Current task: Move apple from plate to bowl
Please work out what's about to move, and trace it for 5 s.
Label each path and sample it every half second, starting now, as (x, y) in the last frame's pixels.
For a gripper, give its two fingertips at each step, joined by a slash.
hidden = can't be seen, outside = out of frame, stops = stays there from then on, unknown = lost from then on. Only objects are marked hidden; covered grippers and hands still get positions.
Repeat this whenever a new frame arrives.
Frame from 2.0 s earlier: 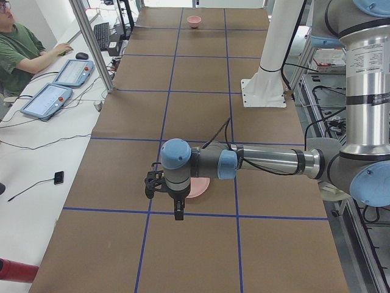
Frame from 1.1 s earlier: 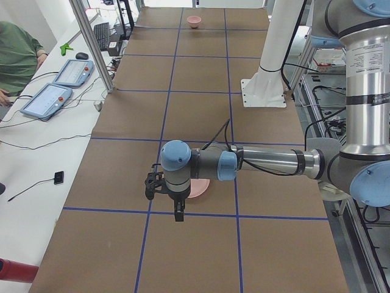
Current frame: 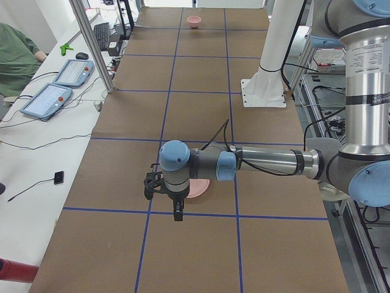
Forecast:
pink bowl: (194, 21) (194, 21) (194, 21) (194, 21) (194, 21) (194, 21) (193, 21) (193, 21) (186, 31) (177, 45) (167, 60)
robot's left gripper: (179, 217)/(180, 195) (176, 223)/(178, 201) (175, 226)/(178, 204) (175, 225)/(177, 203) (174, 225)/(177, 202) stops
robot's right gripper: (196, 4)/outside (196, 6)/(196, 1) (195, 11)/(195, 6) (194, 14)/(194, 10) (197, 19)/(196, 15) (198, 20)/(197, 16) (198, 21)/(198, 19) (197, 21)/(197, 20) (183, 17)/(183, 17) (171, 31)/(171, 31) (170, 57)/(170, 57)

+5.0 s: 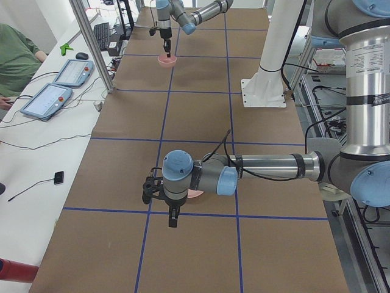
pink bowl: (167, 60) (168, 69) (169, 78) (170, 84) stops
robot's left gripper: (173, 222)/(176, 200) (174, 224)/(177, 201) (174, 224)/(177, 201) (174, 223)/(177, 200) (171, 219)/(174, 197) (166, 193)/(168, 172) (172, 172)/(175, 154) (177, 166)/(180, 150) (180, 169)/(183, 154) (181, 172)/(183, 157) (177, 171)/(180, 156)
robot's right gripper: (170, 58)/(170, 58) (174, 72)/(174, 72) (173, 80)/(173, 79) (174, 81)/(174, 80) (173, 79)/(175, 75) (168, 63)/(172, 58) (167, 53)/(170, 49) stops

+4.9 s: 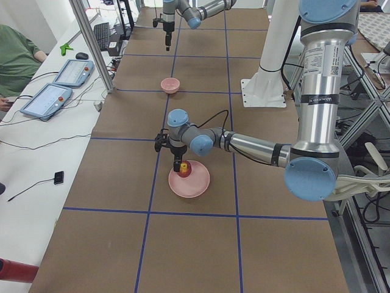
red and yellow apple: (184, 169) (184, 169) (184, 169) (184, 169) (184, 159) (184, 146) (180, 126) (170, 88) (165, 75) (166, 77) (169, 79)
robot's left gripper: (178, 171)/(181, 157) (178, 172)/(180, 158) (179, 174)/(181, 160) (181, 176)/(184, 162) (183, 176)/(185, 163) (191, 169)/(193, 156) (177, 131)/(177, 120) (169, 89)/(167, 79) (165, 79)/(163, 69) (167, 84)/(165, 75) (172, 84)/(170, 75)
robot's right gripper: (169, 52)/(171, 47) (169, 52)/(171, 47) (169, 52)/(171, 47) (170, 52)/(171, 48) (170, 52)/(171, 47) (170, 50)/(171, 45) (172, 43)/(173, 39) (174, 39)/(174, 34) (174, 34)/(174, 29) stops

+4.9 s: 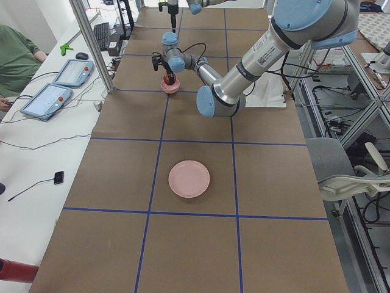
robot's left gripper: (171, 84)/(169, 75) (173, 86)/(170, 77) (172, 89)/(170, 80) (172, 86)/(170, 76) (168, 88)/(166, 77) (159, 103)/(158, 89) (151, 129)/(150, 113) (148, 176)/(153, 159) (164, 214)/(169, 193) (165, 222)/(168, 200) (165, 224)/(169, 202)
robot's right gripper: (175, 33)/(174, 28) (175, 33)/(174, 28) (175, 33)/(174, 28) (175, 33)/(174, 28) (174, 33)/(174, 28) (172, 31)/(172, 26) (172, 29)/(171, 22) (174, 16)/(173, 10) (184, 9)/(184, 3) (189, 7)/(189, 2) (191, 7)/(191, 1)

